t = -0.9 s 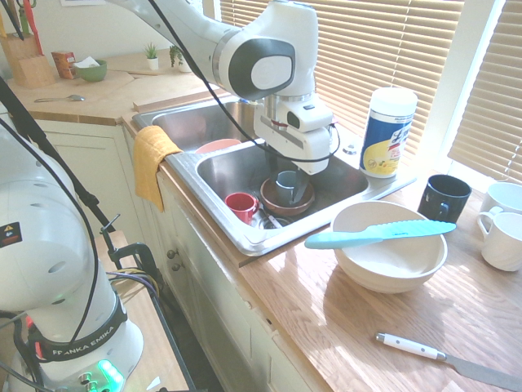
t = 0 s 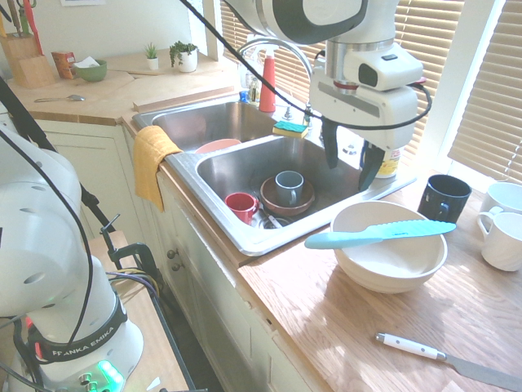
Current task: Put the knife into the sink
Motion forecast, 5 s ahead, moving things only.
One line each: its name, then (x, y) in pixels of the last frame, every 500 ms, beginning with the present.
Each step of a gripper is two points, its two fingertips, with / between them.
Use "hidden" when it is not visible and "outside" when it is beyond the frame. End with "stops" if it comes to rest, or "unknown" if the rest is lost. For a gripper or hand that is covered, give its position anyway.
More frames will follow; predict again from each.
light blue plastic knife: (380, 234) (380, 234) (380, 234) (380, 234) (380, 234) (379, 231) (383, 215) (351, 204) (313, 194) (291, 192) (299, 209)
gripper: (367, 190)/(339, 168) (373, 241)/(350, 211) (364, 259)/(343, 227) (374, 259)/(353, 227) (370, 253)/(353, 229) (362, 245)/(354, 235) (362, 235)/(358, 229) (345, 170)/(340, 166) (288, 162)/(284, 160) (281, 203)/(277, 200) (292, 217)/(289, 214)

